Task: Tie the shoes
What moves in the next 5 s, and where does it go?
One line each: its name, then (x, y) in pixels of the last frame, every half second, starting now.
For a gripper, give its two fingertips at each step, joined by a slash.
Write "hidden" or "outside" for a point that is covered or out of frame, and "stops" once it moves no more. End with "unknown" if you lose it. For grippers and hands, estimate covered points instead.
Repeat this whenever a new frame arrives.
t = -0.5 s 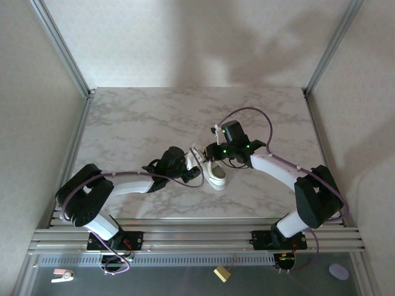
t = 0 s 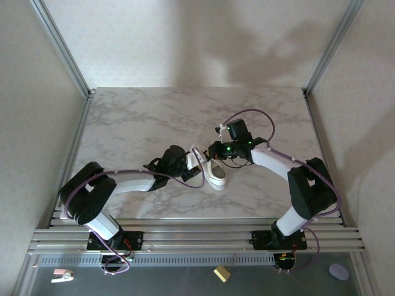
robot's left gripper: (196, 158)/(200, 166) (198, 156)/(202, 164) (199, 158)/(201, 162) (194, 160)/(195, 161) (196, 160)/(196, 160) (201, 162)/(202, 164) (201, 161)/(203, 164) (201, 163)/(201, 163) (195, 165)/(195, 165) (190, 156)/(190, 156) (189, 151)/(189, 151)
robot's right gripper: (208, 153)/(208, 153) (207, 153)/(207, 153) (207, 153)/(207, 153) (209, 154)/(209, 154) (211, 152)/(211, 152) (210, 153)/(210, 153) (210, 153)/(210, 153) (211, 152)/(211, 152) (217, 152)/(217, 152) (220, 151)/(220, 151) (222, 152)/(222, 152)

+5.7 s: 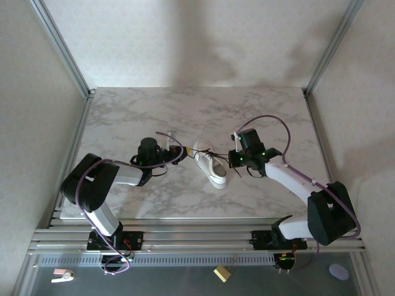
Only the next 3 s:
robot's left gripper: (189, 149)/(189, 149) (187, 151)/(187, 151) (187, 151)/(187, 151) (181, 139)/(194, 145) (116, 140)/(138, 135) (109, 146)/(131, 141) (104, 144)/(125, 139)
robot's right gripper: (231, 157)/(231, 157) (232, 159)/(232, 159) (232, 159)/(232, 159) (229, 148)/(240, 146) (264, 143)/(286, 149) (261, 147)/(282, 149) (257, 144)/(278, 145)

